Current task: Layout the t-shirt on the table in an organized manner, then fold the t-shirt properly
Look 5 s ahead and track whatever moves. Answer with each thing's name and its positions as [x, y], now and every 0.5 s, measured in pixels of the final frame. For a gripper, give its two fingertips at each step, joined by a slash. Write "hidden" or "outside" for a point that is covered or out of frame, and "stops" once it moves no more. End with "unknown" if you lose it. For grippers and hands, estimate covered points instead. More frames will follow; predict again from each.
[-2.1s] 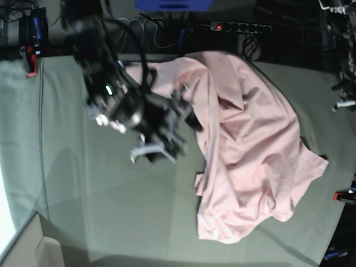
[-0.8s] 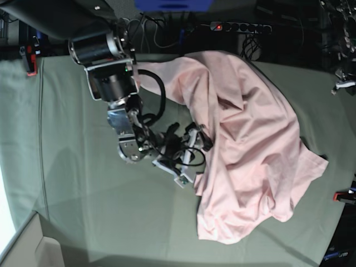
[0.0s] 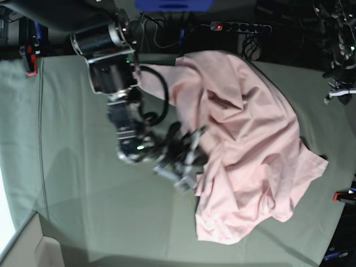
pink t-shirt: [245, 142] [218, 149] [186, 150] [183, 148] [183, 149] [184, 150] [194, 144] [194, 144] [194, 144] [219, 150] [248, 157]
robot's left gripper: [343, 101]/[343, 101] [282, 110]/[282, 110] [220, 121]/[220, 121] [218, 103]/[206, 105] [207, 100]/[195, 102] [205, 105]/[205, 105] [297, 145]/[297, 145] [270, 115]/[258, 124] [240, 86]/[224, 95] [269, 107]/[269, 108] [350, 163]/[350, 164]
robot's right gripper: [202, 157]/[201, 158] [118, 170]/[117, 170] [86, 126]/[85, 126] [81, 127]/[80, 127] [90, 128]/[89, 129] [90, 132]/[89, 132] [138, 123]/[137, 124] [140, 127]/[122, 140] [139, 130]/[120, 142] [114, 146]/[94, 155] [132, 152]/[112, 162]

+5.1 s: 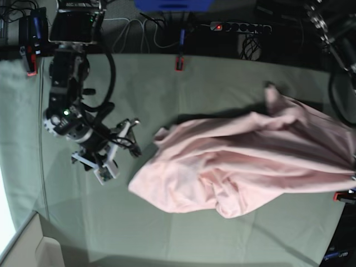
pink t-shirt: [252, 157] [253, 159] [252, 159] [251, 159] [244, 159] [223, 152] [203, 146] [195, 144] [193, 142] [197, 140] [201, 138]
robot's left gripper: outside outside outside outside/[355, 119] [338, 111]/[331, 127] [291, 111]/[280, 123] [289, 93]/[277, 105] [287, 91]/[276, 103] [301, 103]/[301, 104] [351, 100]/[350, 102] outside
robot's right gripper: [136, 154]/[115, 164] [148, 172]/[129, 179] [155, 172]/[139, 177] [154, 165]/[149, 166] [114, 152]/[113, 152] [90, 142]/[89, 143] [54, 146]/[53, 146] [45, 138]/[44, 138] [49, 125]/[48, 125] [72, 100]/[62, 101] [79, 115]/[64, 116]

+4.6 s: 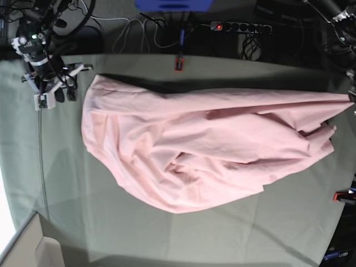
pink t-shirt: [200, 140] [201, 138] [202, 137] [202, 137] [201, 130] [194, 129] [188, 130] [186, 131] [186, 131] [187, 132] [193, 154]
robot's left gripper: [355, 99]/[354, 100] [355, 90]/[355, 92] [352, 87]/[351, 88] [353, 93]/[352, 94] [344, 98]/[343, 99] [333, 95]/[333, 97] [334, 101]/[333, 102] [337, 116]/[336, 117] [336, 115]/[336, 116] [336, 115]/[336, 116] [334, 172]/[333, 173]
robot's right gripper: [74, 97]/[64, 98] [86, 119]/[69, 122] [99, 145]/[82, 148] [93, 138]/[92, 138] [57, 120]/[56, 120] [50, 117]/[40, 117] [55, 112]/[36, 112] [71, 73]/[54, 72] [91, 67]/[73, 67] [87, 72]/[85, 72] [59, 147]/[57, 147]

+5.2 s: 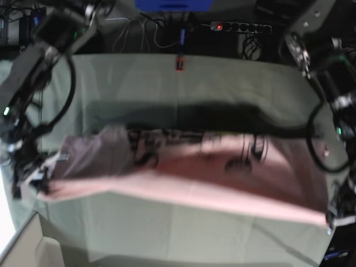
pink t-shirt: [197, 169] [164, 208] [131, 247] [154, 243] [176, 186] [177, 183] [176, 185] [175, 184] [176, 183] stops
robot's left gripper: [332, 222]/[331, 223] outside outside outside [333, 173]/[333, 174] [327, 158]/[327, 159] [328, 158]/[327, 159] [324, 157]/[323, 158] [325, 156]/[324, 157] [323, 147]/[322, 148] [324, 147]/[323, 148]
robot's right gripper: [45, 187]/[43, 187] outside outside [37, 244]/[35, 245] [58, 147]/[57, 147] [76, 166]/[75, 167] [87, 166]/[72, 172] [73, 129]/[58, 132] [84, 125]/[70, 127] [72, 110]/[72, 110] [71, 122]/[56, 125]

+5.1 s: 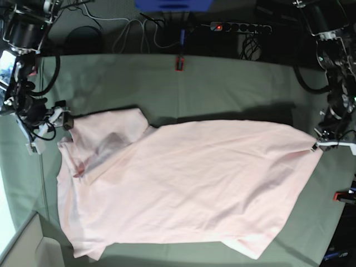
pink t-shirt: [177, 181] [177, 181] [175, 173] [173, 165] [172, 158] [170, 156] [170, 154] [171, 154] [171, 154] [169, 145] [169, 140]
robot's left gripper: [324, 147]/[323, 148] [324, 146]/[323, 147] [324, 144]/[323, 145] [324, 133]/[323, 134] [334, 127]/[333, 128] [333, 124]/[332, 125] [331, 117]/[330, 118] [330, 116]/[329, 117] [330, 116]/[329, 117] [325, 100]/[324, 101] [319, 84]/[318, 85]
robot's right gripper: [71, 124]/[55, 126] [79, 121]/[71, 122] [64, 114]/[63, 115] [76, 70]/[75, 71] [131, 37]/[130, 38] [143, 30]/[125, 40] [77, 60]/[59, 62] [81, 78]/[65, 78] [87, 78]/[80, 78] [61, 66]/[60, 66] [59, 58]/[58, 58]

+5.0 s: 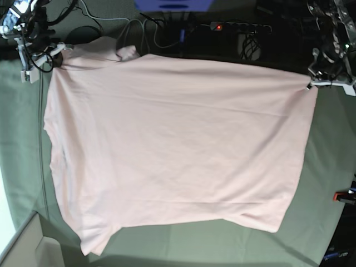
pink t-shirt: [169, 140] [168, 138] [167, 137] [165, 141] [160, 154] [157, 163] [158, 165] stops
robot's left gripper: [319, 84]/[318, 85] [314, 75]/[314, 76] [313, 76]/[312, 77] [320, 96]/[319, 97] [325, 132]/[324, 133] [320, 149]/[319, 150] [310, 160]/[310, 162] [315, 149]/[306, 166] [320, 122]/[309, 141] [309, 123]/[297, 136] [301, 128]/[300, 129]
robot's right gripper: [59, 58]/[58, 58] [57, 58]/[57, 58] [48, 67]/[47, 67] [42, 75]/[41, 75] [39, 109]/[38, 109] [55, 136]/[55, 135] [67, 155]/[66, 155] [68, 158]/[55, 156] [47, 140]/[33, 137] [44, 128]/[31, 125] [45, 124]/[32, 121]

